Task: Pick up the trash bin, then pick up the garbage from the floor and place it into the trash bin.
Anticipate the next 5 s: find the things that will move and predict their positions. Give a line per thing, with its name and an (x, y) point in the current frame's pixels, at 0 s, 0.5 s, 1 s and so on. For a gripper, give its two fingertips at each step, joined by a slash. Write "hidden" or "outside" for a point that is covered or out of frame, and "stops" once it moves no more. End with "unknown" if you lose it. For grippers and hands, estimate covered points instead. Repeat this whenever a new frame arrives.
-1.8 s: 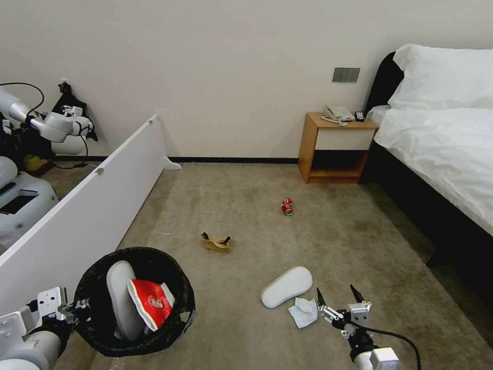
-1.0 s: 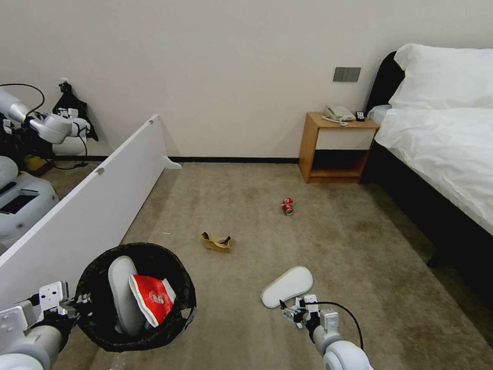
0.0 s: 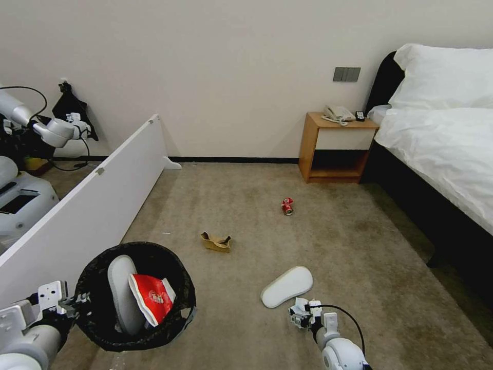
light blue face mask: (303, 312) (303, 312) (303, 312) (303, 312) (302, 312) (300, 310) (291, 256) (229, 200) (153, 208) (148, 255) (153, 264)
robot's right gripper: (316, 309)/(291, 311) (317, 313)/(292, 314) (321, 315)/(296, 315) (317, 314)/(298, 314) (311, 314)/(306, 314) (310, 311)/(310, 311) (305, 256)/(305, 256) (256, 189)/(256, 189) (150, 195)/(150, 195) (161, 251)/(161, 251) (164, 259)/(164, 260)

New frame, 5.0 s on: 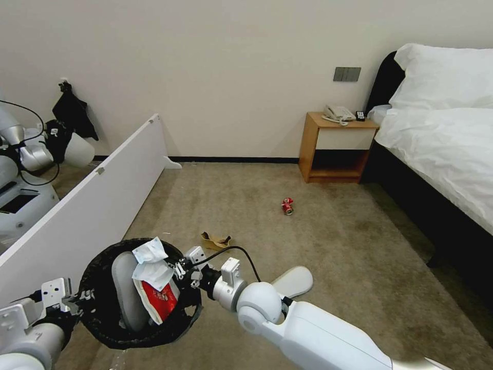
trash bin with black liner: (140, 293) (145, 296) (147, 295) (149, 293) (149, 293) (146, 301) (148, 301) (149, 301) (149, 302) (150, 299) (150, 298)
light blue face mask: (153, 264) (144, 272) (143, 279) (141, 285) (146, 286) (171, 272) (172, 274) (156, 284) (155, 287) (164, 282) (170, 275)
grayish white slipper: (130, 291) (135, 294) (137, 293) (138, 291) (139, 291) (135, 297) (137, 297) stops
red paper carton: (156, 294) (160, 299) (162, 297) (164, 296) (162, 298) (150, 318) (150, 321) (150, 322) (149, 323) (150, 320) (151, 318)
robot's left gripper: (92, 287)/(93, 287) (96, 289)/(97, 289) (97, 288)/(98, 288) (99, 288)/(99, 287) (95, 289)/(96, 288) (97, 295)/(98, 295) (100, 295)/(101, 295) stops
robot's right gripper: (164, 259)/(164, 260) (157, 267)/(156, 267) (160, 276)/(153, 283) (170, 265)/(146, 285) (185, 255)/(156, 279) (207, 246)/(180, 267) (205, 248)/(178, 269) (187, 257)/(159, 281) (188, 265)/(158, 284) (197, 260)/(168, 278) (201, 252)/(173, 271)

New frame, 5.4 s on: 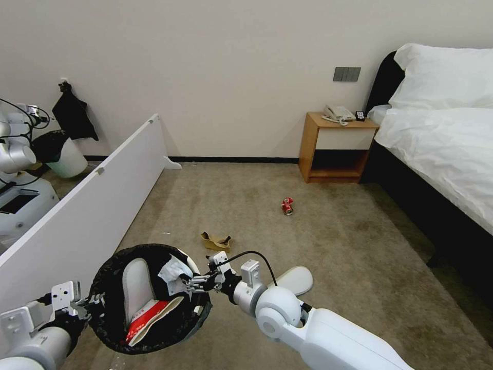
light blue face mask: (176, 276) (178, 282) (173, 282) (169, 283) (166, 285) (171, 293) (176, 301) (177, 299) (178, 290) (180, 281) (181, 286)
red paper carton: (151, 318) (149, 322) (150, 320) (152, 318) (153, 318) (151, 323) (148, 329) (151, 328) (155, 322) stops
robot's left gripper: (103, 290)/(104, 290) (103, 291)/(104, 290) (103, 290)/(104, 290) (103, 290)/(104, 290) (105, 291)/(105, 291) (105, 290)/(106, 290) (107, 292)/(108, 292) (106, 291)/(106, 291) (109, 294)/(109, 294) (111, 296)/(112, 296) (110, 299)/(110, 299)
robot's right gripper: (207, 259)/(179, 276) (215, 264)/(189, 279) (214, 262)/(189, 280) (203, 264)/(177, 286) (197, 257)/(171, 279) (206, 268)/(182, 296) (211, 284)/(188, 313) (209, 293)/(187, 324) (193, 276)/(169, 309) (200, 256)/(175, 286) (222, 231)/(197, 256)

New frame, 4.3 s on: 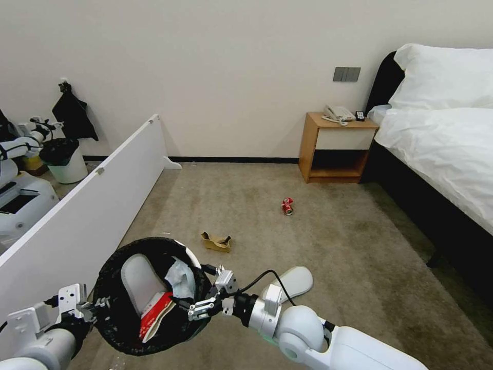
trash bin with black liner: (153, 295) (153, 301) (154, 306) (155, 306) (157, 306) (153, 306) stops
light blue face mask: (180, 279) (181, 284) (181, 289) (181, 289) (183, 288) (179, 289) (178, 287) stops
robot's right gripper: (196, 268)/(172, 300) (214, 239)/(189, 266) (233, 217)/(208, 239) (270, 207)/(244, 216) (299, 232)/(273, 237) (297, 254)/(272, 257) (302, 271)/(276, 272) (324, 279)/(296, 279) (351, 280)/(320, 282) (357, 280)/(324, 283) (357, 281)/(324, 284)

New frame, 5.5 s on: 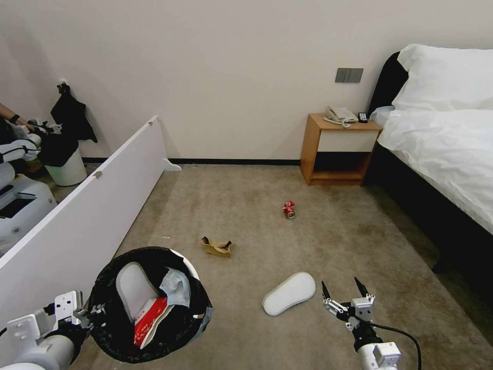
white slipper: (289, 294) (291, 303) (293, 313) (295, 325) (298, 337) stops
robot's right gripper: (356, 281)/(323, 284) (355, 281)/(323, 284) (355, 281)/(322, 284) (353, 281)/(321, 284) (351, 282)/(319, 285) (346, 287)/(316, 286) (314, 283)/(287, 282) (299, 294)/(273, 294) (295, 305)/(268, 304) (314, 319)/(286, 316) (311, 325)/(282, 319)

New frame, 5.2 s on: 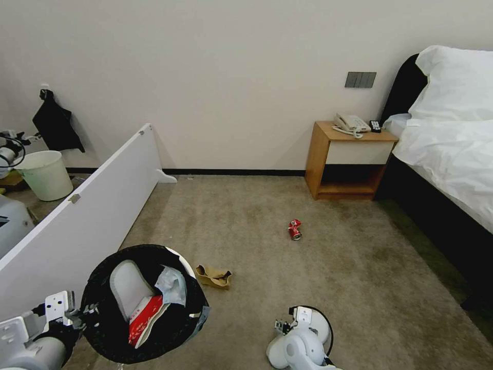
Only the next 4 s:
white slipper: (298, 339) (298, 339) (298, 339) (299, 340) (305, 341) (311, 336) (317, 331) (316, 301) (310, 253)
robot's right gripper: (309, 330)/(281, 323) (313, 339)/(284, 330) (311, 337)/(283, 327) (310, 336)/(284, 325) (308, 335)/(295, 330) (304, 334)/(304, 334) (313, 332)/(313, 332) (327, 302)/(327, 302) (318, 258)/(318, 258)

